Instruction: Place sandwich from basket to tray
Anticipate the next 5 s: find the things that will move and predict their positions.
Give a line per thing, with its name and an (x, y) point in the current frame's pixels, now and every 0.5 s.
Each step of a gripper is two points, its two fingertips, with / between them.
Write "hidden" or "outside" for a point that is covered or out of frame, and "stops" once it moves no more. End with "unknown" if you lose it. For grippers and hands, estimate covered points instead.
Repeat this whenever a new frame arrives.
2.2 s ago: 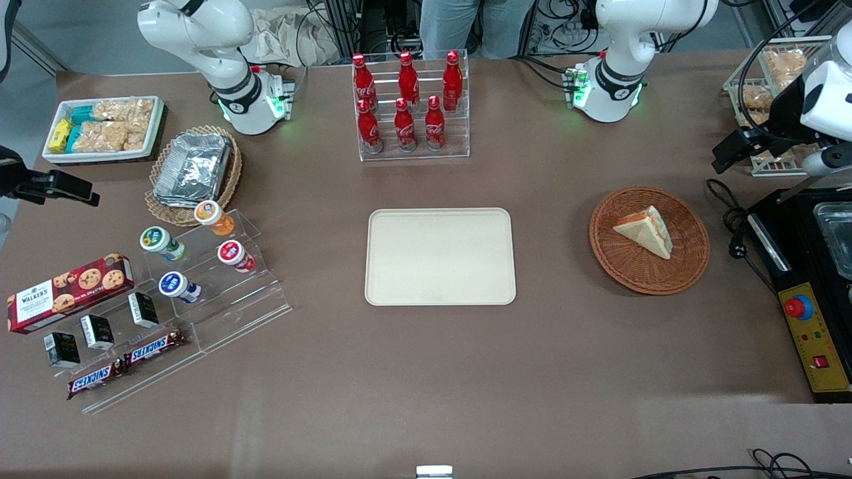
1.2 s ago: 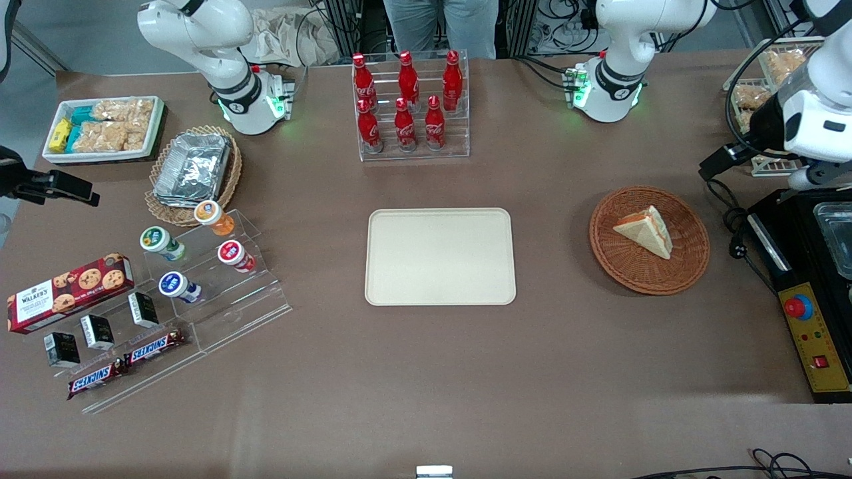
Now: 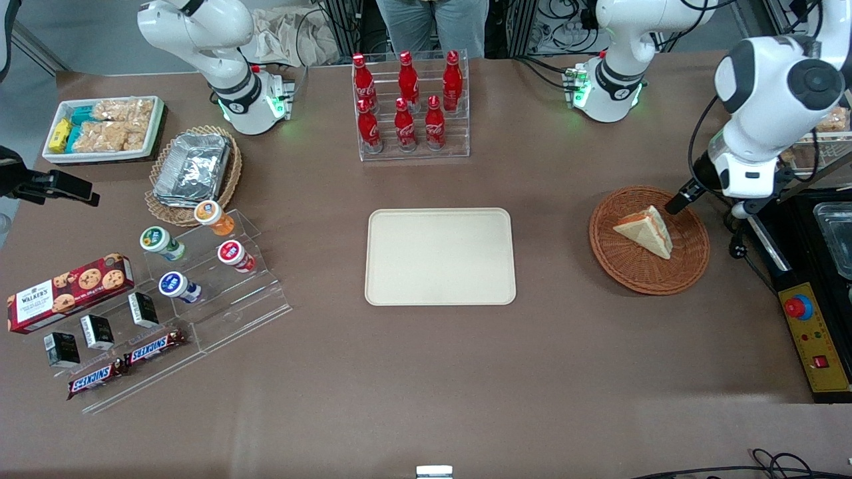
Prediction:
wrapped triangular sandwich: (647, 230) (647, 230) (647, 230) (647, 230) (647, 230) (644, 235) (646, 226) (639, 223) (603, 213) (572, 213) (546, 218)
gripper: (671, 211)/(698, 186) (657, 222)/(680, 198) (649, 233)/(670, 209) (644, 236)/(663, 211) (641, 238)/(657, 216) (640, 236)/(647, 227) (643, 219)/(649, 214) (644, 213)/(651, 207) (598, 200)/(606, 196) (549, 191)/(558, 188) (519, 190)/(528, 188)

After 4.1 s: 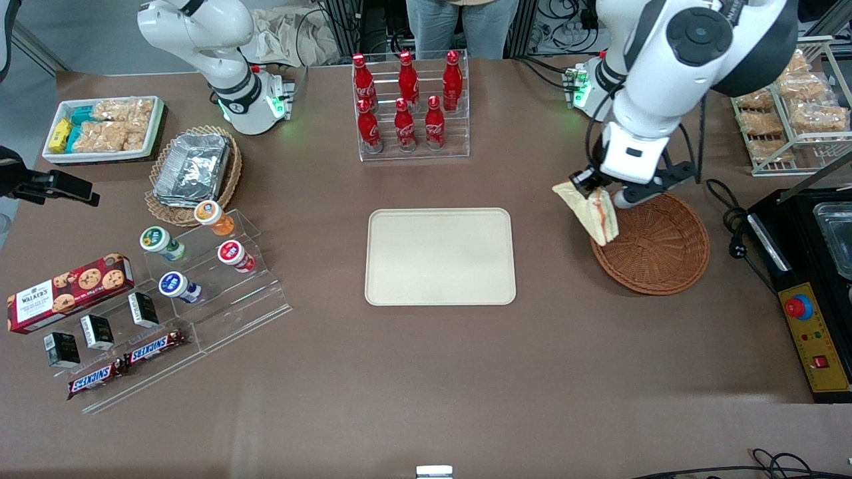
wrapped triangular sandwich: (591, 209) (565, 214) (540, 219) (515, 224) (505, 226) (501, 235) (498, 242) stops
gripper: (586, 197)/(595, 193) (537, 189)/(547, 187) (518, 193)/(527, 190) (505, 203)/(514, 202) (498, 206)/(506, 205) (493, 219)/(500, 219) (494, 230)/(502, 230) (488, 232)/(507, 233) (485, 242)/(524, 240) (533, 246)/(579, 241) (584, 249)/(633, 239)

